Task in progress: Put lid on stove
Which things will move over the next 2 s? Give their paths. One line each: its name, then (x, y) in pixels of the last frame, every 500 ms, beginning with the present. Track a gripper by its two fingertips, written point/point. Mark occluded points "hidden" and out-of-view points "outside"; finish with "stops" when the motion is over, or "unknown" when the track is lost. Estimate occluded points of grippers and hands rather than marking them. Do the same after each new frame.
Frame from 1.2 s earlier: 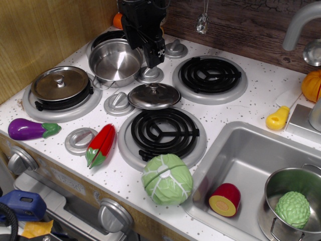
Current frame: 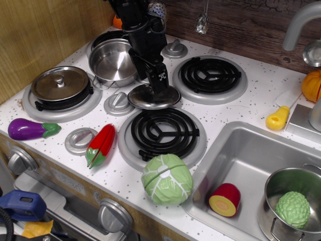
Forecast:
small silver pot lid: (154, 96) (154, 96) (154, 96) (153, 92) (171, 65)
black robot gripper: (160, 92)/(144, 79) (159, 92)/(148, 83) (157, 92)/(152, 87) (156, 88)/(151, 83) (175, 61)/(168, 57)

